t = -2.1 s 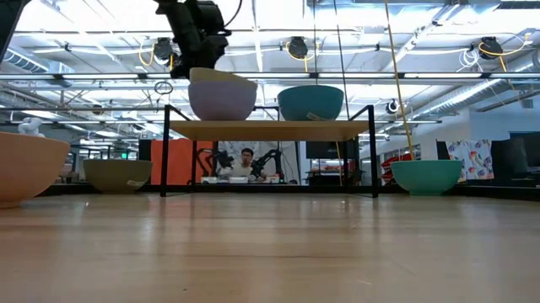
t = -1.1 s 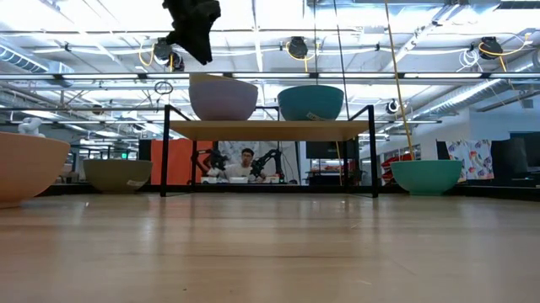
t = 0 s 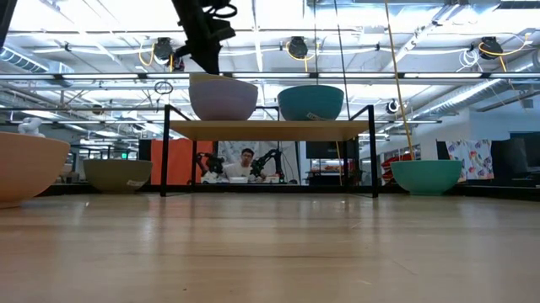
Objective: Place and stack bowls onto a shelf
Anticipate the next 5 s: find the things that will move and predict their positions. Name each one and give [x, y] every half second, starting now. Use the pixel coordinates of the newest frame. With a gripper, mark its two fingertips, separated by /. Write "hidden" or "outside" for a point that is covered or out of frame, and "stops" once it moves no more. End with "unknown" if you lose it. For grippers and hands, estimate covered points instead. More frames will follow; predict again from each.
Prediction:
robot's left gripper: [217, 80]/[218, 80] [217, 87]/[217, 87] [204, 55]/[204, 55] [173, 15]/[173, 14] outside stops
robot's right gripper: outside outside outside outside [490, 15]/[479, 23] outside outside outside outside outside outside

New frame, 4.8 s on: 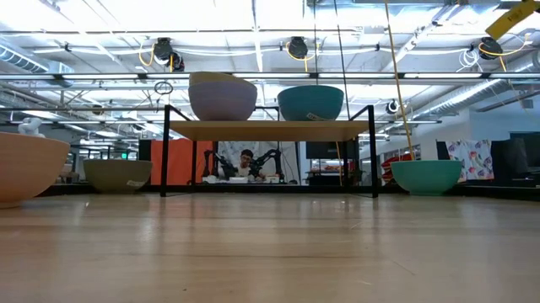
pale green bowl: hidden hidden [505, 56] [437, 41] [343, 21] [324, 19] [316, 44] [310, 66] [312, 77] [314, 87] [315, 94]
robot's left gripper: outside outside outside outside outside outside [170, 1]/outside [171, 5]/[171, 4] stops
robot's right gripper: outside outside outside [382, 61]/[382, 61] [342, 40]/[342, 40] [330, 28]/[330, 28] [319, 56]/[319, 56] [319, 77]/[319, 77] [323, 96]/[323, 96] [319, 102]/[319, 103] [317, 100]/[319, 101]

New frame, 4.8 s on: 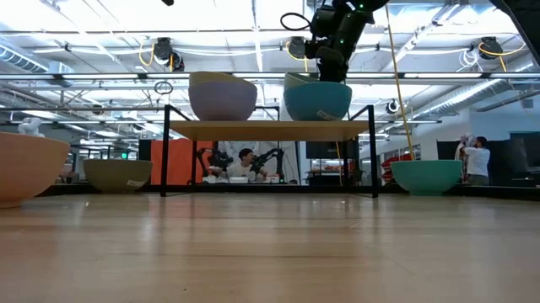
robot's right gripper: [318, 102]/[319, 103] [316, 80]/[316, 81] [304, 61]/[305, 61] [298, 75]/[299, 75] [297, 88]/[297, 88] [298, 83]/[299, 81] [332, 32]/[330, 33] [348, 27]/[345, 28] [342, 81]/[342, 81] [327, 88]/[327, 88] [322, 88]/[322, 88]

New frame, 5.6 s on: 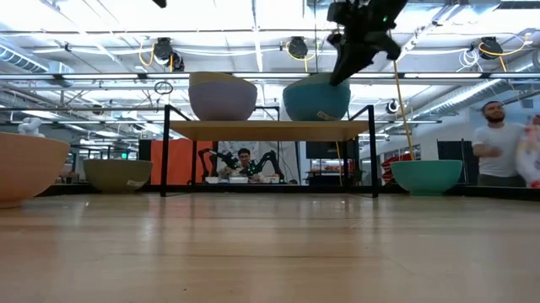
orange bowl: [19, 167] [19, 167] [19, 167] [19, 167] [19, 167] [19, 167] [19, 167] [19, 167] [19, 167] [18, 167] [22, 154]
robot's left gripper: [164, 11]/[164, 10] [158, 7]/[158, 5] [160, 12]/[160, 9] [157, 11]/[159, 3] outside outside [102, 34]/[106, 30] [11, 67]/[19, 68] outside/[1, 115] outside/[1, 141] outside
robot's right gripper: [328, 88]/[328, 88] [340, 47]/[340, 47] [348, 26]/[348, 26] [356, 12]/[356, 12] [365, 1]/[365, 1] outside stops

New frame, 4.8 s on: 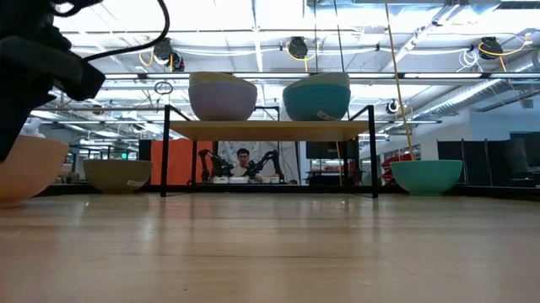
orange bowl: [18, 167] [27, 134] [37, 101] [79, 75] [129, 50] [180, 25] [204, 38] [212, 52] [216, 67] [213, 72] [213, 72]
robot's left gripper: outside outside [35, 114]/[35, 114] [127, 36]/[127, 36] [171, 13]/[171, 13] [197, 9]/[197, 9] [221, 34]/[221, 34] [220, 50]/[220, 49] [223, 68]/[223, 67] stops

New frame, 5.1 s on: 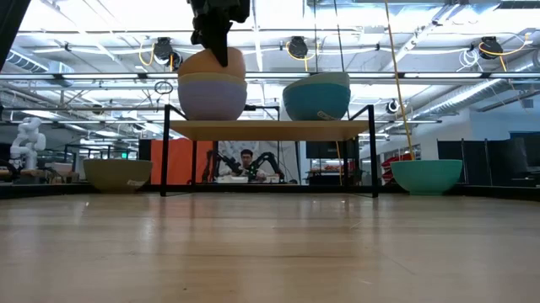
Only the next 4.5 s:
robot's left gripper: [223, 68]/[224, 67] [221, 69]/[224, 67] [218, 52]/[221, 49] [205, 5]/outside outside outside outside outside outside [169, 0]/outside
robot's right gripper: [370, 3]/[370, 3] [370, 3]/[370, 3] outside outside [245, 1]/[245, 1] [239, 25]/[239, 25] [231, 48]/[231, 48] [233, 59]/[233, 59] [236, 62]/[236, 62] [307, 32]/[307, 32]

